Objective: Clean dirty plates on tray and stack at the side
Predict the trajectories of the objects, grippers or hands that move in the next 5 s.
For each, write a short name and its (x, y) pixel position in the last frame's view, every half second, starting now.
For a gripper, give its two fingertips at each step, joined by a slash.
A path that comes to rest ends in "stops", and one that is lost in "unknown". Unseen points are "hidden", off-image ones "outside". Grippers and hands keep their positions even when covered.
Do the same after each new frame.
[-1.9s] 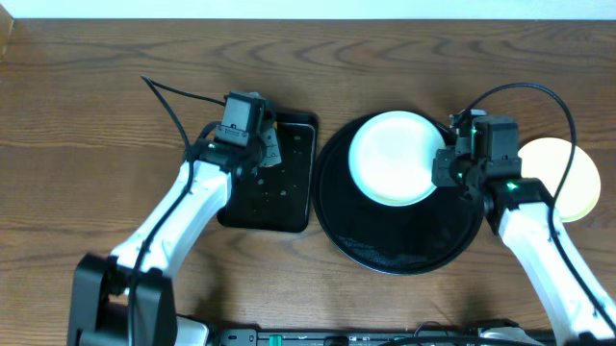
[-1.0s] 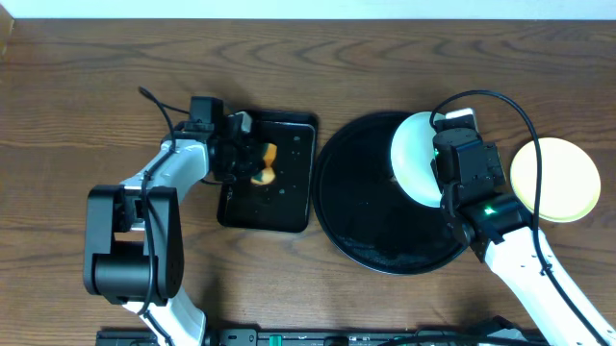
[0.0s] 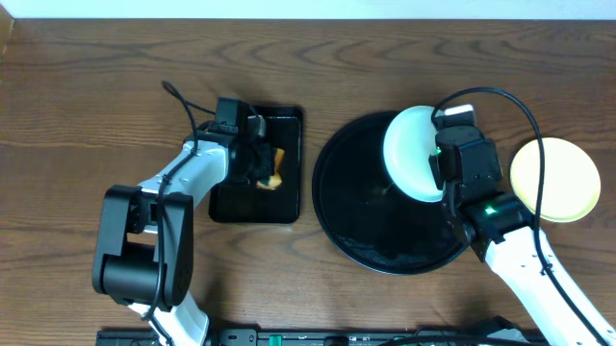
pale blue plate: (429, 154) (434, 153) (434, 155) (437, 147) (455, 140) (514, 150) (551, 169) (557, 178) stops
green and yellow sponge: (269, 169) (284, 183) (295, 191) (272, 171) stops
black rectangular tray: (256, 164) (256, 164) (268, 170) stops
robot's left gripper: (278, 157)/(280, 157) (296, 173)/(297, 174) (306, 183)/(308, 183) (279, 152)/(289, 154) (272, 156)/(296, 161) (270, 145)/(296, 149) (270, 145)/(296, 149) (237, 135)/(272, 135) (210, 182)/(246, 175) (193, 198)/(232, 194) (184, 202)/(226, 200)
robot's right gripper: (467, 142)/(467, 142) (473, 143)/(473, 143) (474, 144)/(474, 144) (480, 141)/(480, 141) (493, 142)/(493, 142) (571, 172)/(571, 172) (586, 187)/(596, 202) (505, 148)/(541, 170) (442, 183)/(486, 188) (457, 197)/(508, 197) (465, 197)/(519, 196)

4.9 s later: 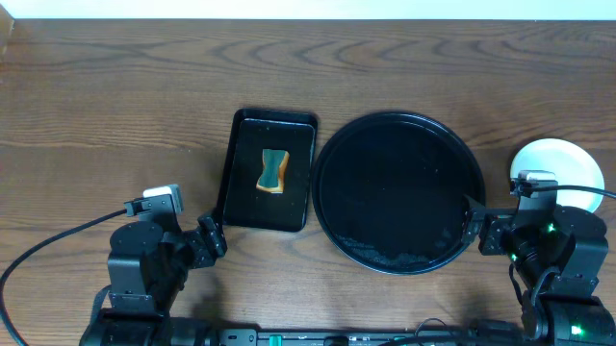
robot's left gripper: (184, 202)/(226, 200) (184, 202)/(226, 200) (184, 202)/(226, 200) (184, 203)/(226, 200) (184, 202)/(226, 200) (184, 202)/(226, 200) (184, 203)/(226, 201) (173, 202)/(214, 199) (178, 188)/(220, 192) stops
robot's right gripper: (465, 197)/(519, 196) (462, 205)/(516, 204) (470, 202)/(529, 199) (468, 187)/(531, 181) (451, 199)/(504, 195) stops

